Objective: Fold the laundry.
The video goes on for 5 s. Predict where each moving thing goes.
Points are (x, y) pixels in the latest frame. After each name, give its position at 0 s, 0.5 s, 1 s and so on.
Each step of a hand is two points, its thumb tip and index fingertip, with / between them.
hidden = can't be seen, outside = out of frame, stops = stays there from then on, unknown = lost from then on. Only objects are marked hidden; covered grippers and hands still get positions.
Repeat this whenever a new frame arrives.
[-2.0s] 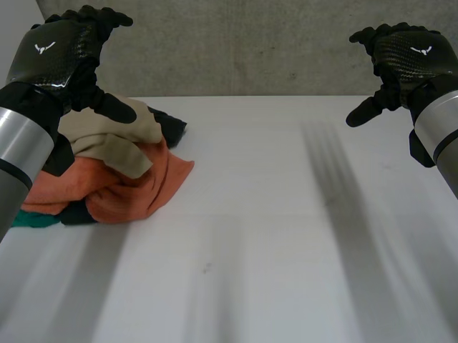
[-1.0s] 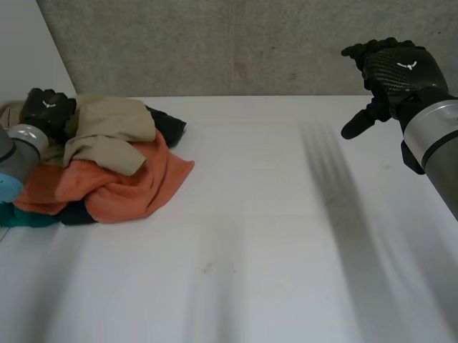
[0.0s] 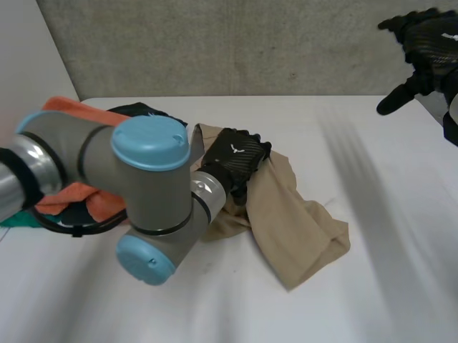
khaki shorts: (261, 204) (261, 204) (258, 199) (250, 141) (246, 187) (241, 147) (236, 108) (234, 88) (240, 142) (246, 196) (247, 207)
left robot hand: (240, 202)/(268, 154) (270, 252)/(315, 181) (285, 247)/(301, 214) (210, 111)/(229, 69) (177, 160)/(193, 133) (149, 103)/(164, 86) (120, 46)/(134, 38) (103, 6)/(115, 1) (133, 35)/(138, 4) (163, 65)/(161, 7) (176, 230)/(191, 160)
right robot hand: (380, 111)/(379, 26) (356, 191)/(313, 141) (285, 183)/(260, 159) (318, 97)/(304, 69) (295, 180)/(277, 145) (325, 134)/(307, 100) (355, 88)/(337, 54) (376, 56)/(358, 19) (357, 76)/(342, 23) (338, 96)/(327, 28) (359, 199)/(332, 146)

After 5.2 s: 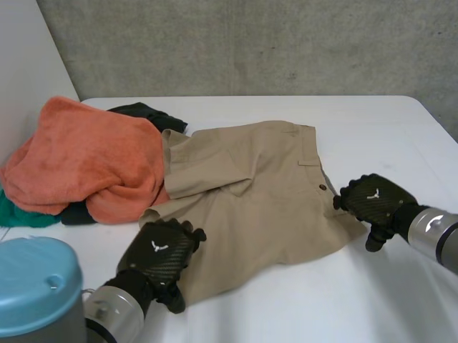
khaki shorts: (247, 207) (247, 207) (250, 208) (255, 201) (256, 205) (256, 209) (259, 199) (271, 146) (283, 93) (289, 59) (277, 135)
left robot hand: (179, 309)/(204, 237) (186, 297)/(203, 263) (185, 308)/(201, 266) (169, 273)/(192, 212) (173, 278)/(196, 216) (179, 295)/(199, 244) (178, 287)/(196, 255) (172, 185)/(187, 164) (166, 82)/(178, 73) (173, 26)/(182, 15) (190, 170)/(205, 139)
right robot hand: (371, 248)/(336, 204) (354, 230)/(336, 215) (367, 229)/(349, 214) (396, 222)/(381, 213) (387, 245)/(363, 214) (370, 260)/(343, 220) (365, 235)/(344, 213) (385, 151)/(367, 137) (406, 67)/(390, 61) (408, 24)/(395, 15) (372, 162)/(356, 140)

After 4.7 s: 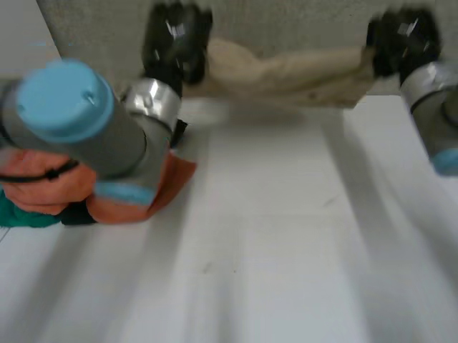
khaki shorts: (281, 77) (275, 174) (286, 218) (287, 195) (288, 186) (312, 194) (319, 199) (305, 200) (291, 201) (286, 202) (289, 194)
left robot hand: (196, 79)/(206, 46) (185, 231)/(204, 200) (208, 236)/(233, 199) (217, 163)/(239, 109) (219, 154)/(241, 89) (212, 166)/(237, 96) (215, 172)/(240, 102) (225, 184)/(250, 118) (234, 195)/(259, 134) (260, 201)/(300, 134) (289, 201)/(348, 123)
right robot hand: (381, 71)/(370, 44) (366, 222)/(347, 204) (395, 229)/(371, 207) (369, 185)/(348, 138) (364, 194)/(352, 158) (393, 190)/(378, 165) (397, 179)/(377, 146) (376, 185)/(354, 143) (354, 192)/(332, 140) (332, 208)/(314, 163) (323, 211)/(313, 183)

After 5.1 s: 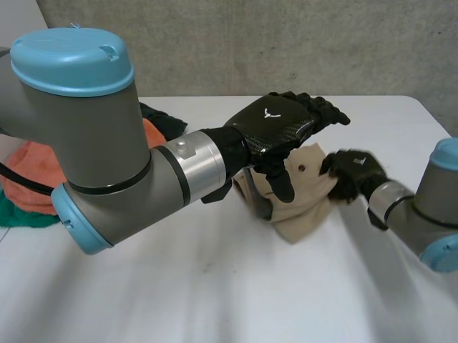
khaki shorts: (292, 187) (409, 134) (424, 141) stops
orange towel: (97, 164) (97, 164) (97, 164) (97, 164) (99, 161) (175, 159) (188, 198) (219, 185) (270, 169) (279, 175) (288, 180)
black garment: (114, 156) (114, 156) (114, 156) (114, 156) (114, 156) (117, 156) (118, 156) (122, 158) (132, 164) (139, 170) (147, 177)
left robot hand: (288, 199)/(348, 121) (298, 180)/(363, 93) (300, 184)/(362, 97) (197, 114)/(210, 31) (112, 150)/(123, 126) (250, 145)/(263, 107) (210, 199)/(231, 141) (134, 195)/(157, 153) (155, 163)/(173, 129) (151, 184)/(170, 148) (148, 205)/(168, 167)
right robot hand: (333, 195)/(323, 171) (437, 136)/(439, 114) outside (419, 141)/(404, 74) (378, 219)/(336, 162) (384, 180)/(354, 112) (346, 211)/(318, 149) (326, 206)/(303, 162) (359, 144)/(342, 117) (333, 150)/(316, 124) (307, 156)/(290, 131)

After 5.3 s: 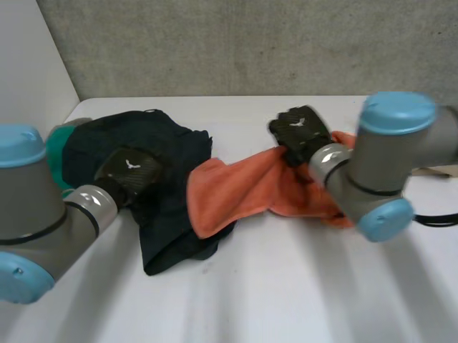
orange towel: (293, 183) (303, 191) (309, 196) (307, 194) (303, 187) (299, 177) (296, 167) (283, 110) (264, 89) (262, 173) (266, 172)
black garment: (152, 182) (120, 142) (94, 122) (84, 127) stops
left robot hand: (145, 218)/(166, 179) (87, 138)/(97, 105) (68, 99)/(74, 58) (117, 139)/(127, 73) (154, 170)/(166, 100) (153, 153)/(165, 98) (153, 137)/(164, 96) (142, 76)/(153, 57) (141, 81)/(152, 69) (156, 204)/(165, 173) (162, 210)/(171, 179)
right robot hand: (291, 160)/(275, 136) (326, 181)/(308, 153) (347, 193)/(327, 162) (304, 189)/(284, 159) (268, 172)/(249, 145) (335, 146)/(318, 119) (402, 119)/(387, 93) (442, 104)/(428, 77) outside (389, 171)/(380, 148) (403, 171)/(397, 147)

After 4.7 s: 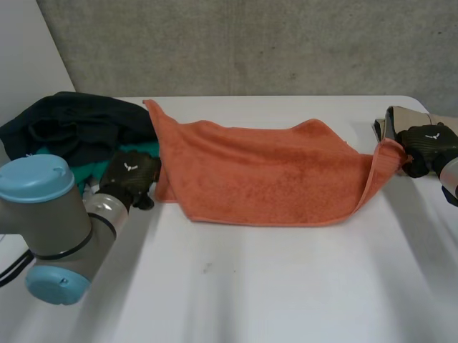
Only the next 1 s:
left robot hand: (149, 206)/(157, 174) (171, 213)/(180, 183) (186, 195)/(194, 177)
right robot hand: (405, 168)/(399, 144) (401, 174)/(396, 150) (400, 181)/(392, 156)

